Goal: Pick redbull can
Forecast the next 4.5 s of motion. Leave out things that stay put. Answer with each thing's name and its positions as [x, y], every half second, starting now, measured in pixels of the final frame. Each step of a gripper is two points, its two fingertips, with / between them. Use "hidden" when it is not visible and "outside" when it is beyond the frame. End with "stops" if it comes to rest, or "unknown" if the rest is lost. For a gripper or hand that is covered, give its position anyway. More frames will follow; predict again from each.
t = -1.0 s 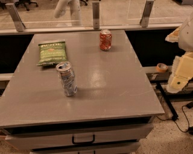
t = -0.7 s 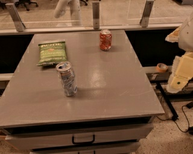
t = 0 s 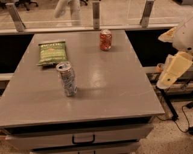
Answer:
silver Red Bull can: [67, 79] [67, 79] [67, 79] [67, 79] [67, 79] [67, 79] [67, 79] [67, 79] [67, 77] [70, 65]
robot gripper: [159, 38]/[160, 87] [140, 41]/[142, 87] [121, 44]/[124, 87] [116, 47]/[119, 89] [101, 54]/[106, 96] [86, 58]/[90, 97] [71, 62]/[75, 97] [60, 67]/[63, 95] [57, 73]/[58, 85] [60, 61]/[61, 72]

